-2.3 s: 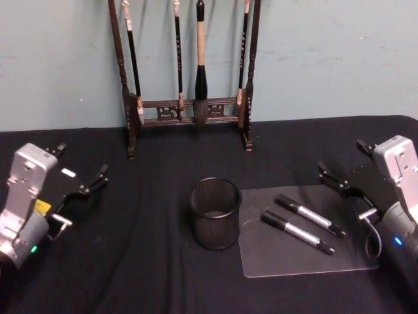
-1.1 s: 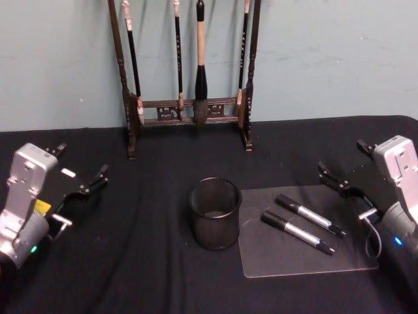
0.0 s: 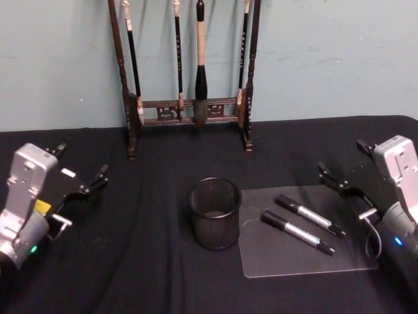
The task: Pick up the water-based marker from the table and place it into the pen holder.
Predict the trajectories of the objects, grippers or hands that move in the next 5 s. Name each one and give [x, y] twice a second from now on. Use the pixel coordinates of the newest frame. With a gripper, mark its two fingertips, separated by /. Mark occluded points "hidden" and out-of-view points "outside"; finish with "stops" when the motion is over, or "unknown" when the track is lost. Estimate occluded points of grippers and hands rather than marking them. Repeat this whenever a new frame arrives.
black and white marker: [298, 233] [298, 233] [298, 233] [298, 233] [298, 233] [298, 233] [298, 233] [298, 233] [298, 233] [298, 233] [278, 213]
robot's right gripper: [323, 166]/[361, 145] [320, 168]/[357, 146] [293, 191]/[320, 166] [274, 225]/[294, 196] [269, 233]/[287, 205] [265, 237]/[283, 209] [266, 236]/[285, 210] [267, 237]/[286, 211] [267, 238]/[285, 211] [269, 234]/[282, 215] [274, 228]/[279, 221]

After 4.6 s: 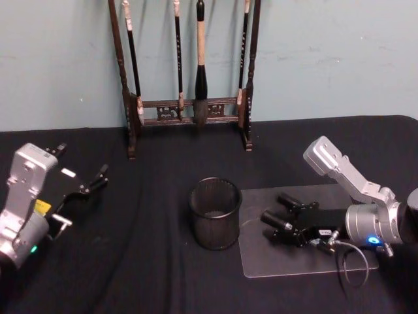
black and white marker: [298, 233] [273, 208] [249, 183] [224, 158] [208, 168] [202, 172] [205, 205] stops
robot's right gripper: [270, 232]/[281, 217] [274, 228]/[279, 221] [261, 159]/[268, 153] [208, 141]/[215, 135] [186, 152]/[193, 146] [186, 155]/[193, 149] [178, 160]/[199, 142] [187, 155]/[214, 132] [251, 147]/[278, 125] [271, 188]/[294, 165] [273, 206]/[292, 182]

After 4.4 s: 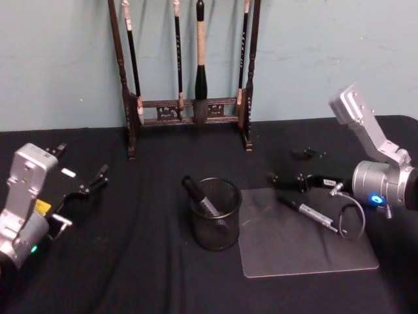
black and white marker: [311, 215] [311, 215] [311, 215] [311, 215] [311, 215] [311, 215] [311, 215] [294, 194] [274, 168] [240, 147] [206, 157]
robot's right gripper: [269, 177]/[294, 155] [272, 206]/[292, 181] [277, 206]/[295, 181] [279, 212]/[297, 186] [280, 215]/[297, 189] [279, 215]/[297, 190] [282, 210]/[293, 194] [286, 205]/[290, 198] [268, 164]/[273, 158] [224, 125]/[230, 119] [189, 137]/[195, 131]

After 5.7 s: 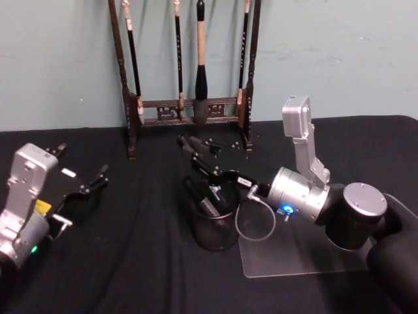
black and white marker: [203, 172] [205, 177] [210, 203] stops
robot's right gripper: [186, 150]/[192, 143] [188, 155]/[194, 149] [184, 157]/[195, 145] [179, 163]/[201, 139] [231, 117]/[261, 99] [286, 134]/[321, 115] [287, 162]/[320, 140] stops

